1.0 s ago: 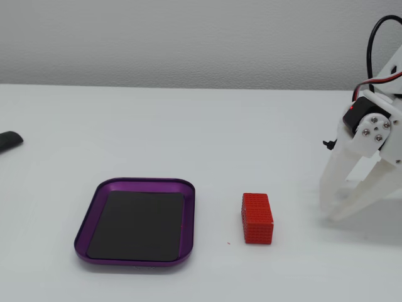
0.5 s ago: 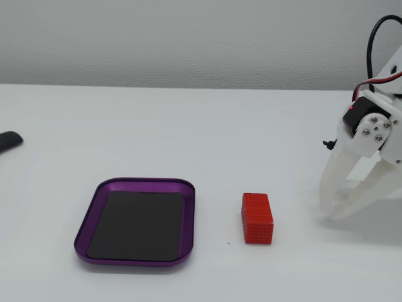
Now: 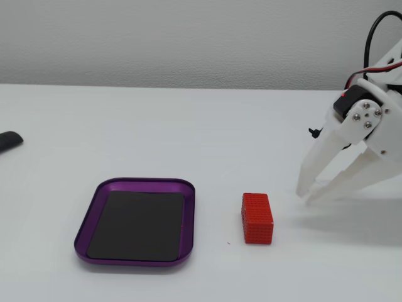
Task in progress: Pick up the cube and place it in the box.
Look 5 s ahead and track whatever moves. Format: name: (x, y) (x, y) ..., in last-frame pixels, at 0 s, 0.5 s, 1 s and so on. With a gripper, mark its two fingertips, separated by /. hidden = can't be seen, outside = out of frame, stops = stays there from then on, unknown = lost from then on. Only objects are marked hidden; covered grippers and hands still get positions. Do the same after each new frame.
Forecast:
red block: (257, 218) (257, 218) (257, 218) (257, 218) (238, 171) (219, 124) (200, 77) (152, 138) (127, 180) (117, 210) (117, 210)
white robot gripper: (300, 195)/(307, 203) (277, 190)/(306, 204) (223, 182)/(285, 201) (222, 196)/(289, 213) (209, 153)/(261, 174) (197, 111)/(234, 135) (184, 68)/(206, 96) (138, 126)/(163, 151) (117, 142)/(149, 171) (113, 129)/(155, 170) (197, 65)/(228, 126)

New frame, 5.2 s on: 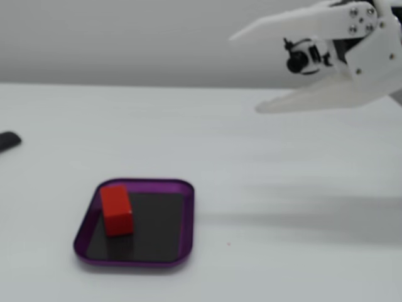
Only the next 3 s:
white robot gripper: (231, 40)/(257, 109) (260, 153)/(297, 190) (293, 191)/(329, 211) (320, 205)/(329, 212) stops

